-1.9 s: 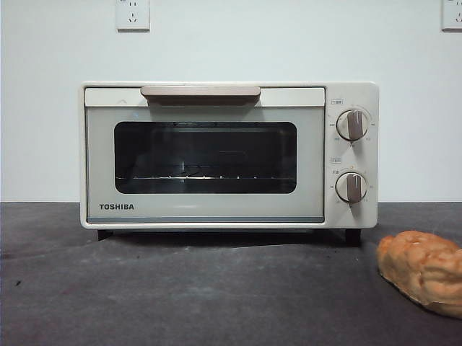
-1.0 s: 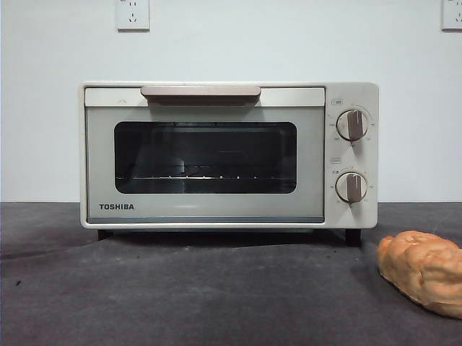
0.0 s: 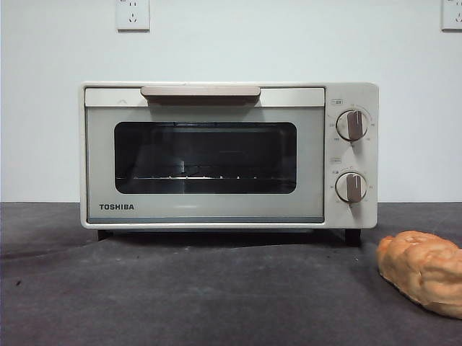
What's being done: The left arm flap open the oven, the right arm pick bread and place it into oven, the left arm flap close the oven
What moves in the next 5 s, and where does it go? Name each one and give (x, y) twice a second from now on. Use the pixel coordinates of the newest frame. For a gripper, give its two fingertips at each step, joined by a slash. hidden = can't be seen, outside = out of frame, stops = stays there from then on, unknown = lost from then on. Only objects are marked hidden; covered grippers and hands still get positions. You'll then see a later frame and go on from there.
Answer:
golden bread loaf: (426, 273) (426, 273) (426, 273) (426, 273) (427, 273) (426, 256) (424, 176) (429, 77) (430, 40) stops
left gripper: outside outside outside outside outside outside (46, 9)/(51, 2) (127, 42)/(132, 35) (172, 65)/(176, 59) (189, 82)/(193, 77) (206, 89)/(210, 84)
right gripper: outside (423, 113)/(461, 126) (401, 193)/(461, 196) (376, 246)/(456, 240) (388, 269)/(447, 252) (393, 251)/(437, 235) (389, 171)/(437, 160) (398, 77)/(446, 70) (401, 40)/(448, 37) stops

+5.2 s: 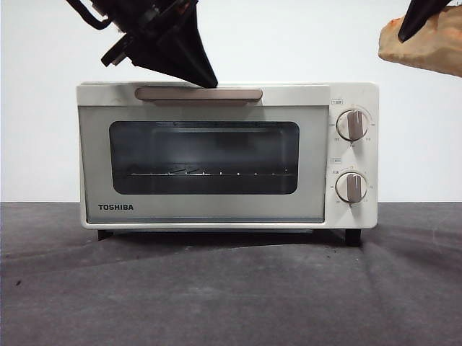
golden bread loaf: (430, 40) (430, 40) (430, 40) (426, 41) (398, 49) (288, 87) (257, 152) (249, 168) stops
oven door with glass window: (204, 154) (199, 160) (196, 173) (195, 194) (195, 247) stops
left gripper: (212, 89)/(217, 84) (218, 116)/(224, 109) (203, 140)/(211, 133) (186, 109)/(193, 102) (115, 54)/(121, 48) (16, 104)/(24, 96) (8, 112)/(17, 104) (8, 112)/(17, 104) (10, 110)/(19, 102) (6, 142)/(14, 134) (32, 229)/(39, 222)
right gripper: (401, 40)/(448, 37) (401, 40)/(448, 37) (400, 40)/(447, 37) (395, 40)/(444, 39) (366, 44)/(417, 50) (259, 76)/(310, 90) (235, 141)/(275, 151) (215, 153)/(273, 169) (218, 87)/(281, 114) (332, 3)/(383, 35) (365, 0)/(415, 6)

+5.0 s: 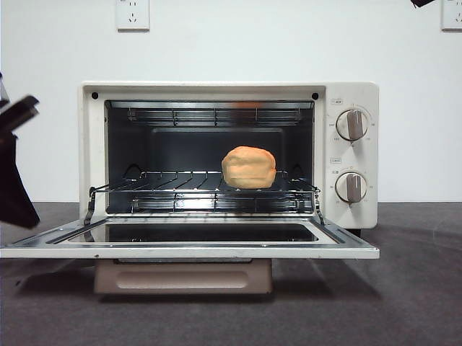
golden bread loaf: (249, 168) (249, 168) (251, 164) (249, 152) (249, 157) stops
oven door with glass window: (195, 247) (195, 247) (195, 233) (200, 160) (204, 154) stops
left gripper: (31, 228)/(39, 221) (43, 265)/(51, 258) (53, 253)/(60, 246) (80, 185)/(85, 178) (83, 145)/(88, 139) (76, 107)/(81, 102) (58, 39)/(63, 32) outside outside outside outside
right gripper: (365, 0)/(415, 6) (365, 0)/(415, 6) (365, 0)/(415, 6) (365, 0)/(416, 6) (366, 0)/(416, 6) (365, 0)/(415, 5) (356, 0)/(406, 1) (351, 0)/(401, 6) outside outside outside

